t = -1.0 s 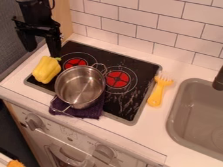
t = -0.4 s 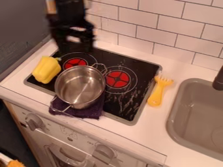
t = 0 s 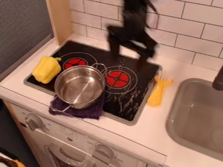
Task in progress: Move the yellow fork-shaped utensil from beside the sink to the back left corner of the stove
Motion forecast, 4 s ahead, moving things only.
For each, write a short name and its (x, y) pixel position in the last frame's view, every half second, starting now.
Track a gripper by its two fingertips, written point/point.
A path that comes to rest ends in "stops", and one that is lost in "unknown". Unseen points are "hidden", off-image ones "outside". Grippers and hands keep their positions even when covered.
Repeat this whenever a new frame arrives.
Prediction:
yellow fork-shaped utensil: (159, 90) (159, 90) (159, 90) (157, 88) (150, 83) (136, 68) (101, 28) (78, 37) (69, 50)
black robot gripper: (115, 59)/(140, 68) (128, 68)/(153, 78) (142, 77)/(166, 87) (143, 85)/(165, 94) (141, 87)/(154, 92) (128, 71)/(141, 76) (94, 31)/(105, 35) (73, 41)/(83, 43) (63, 45)/(80, 49)

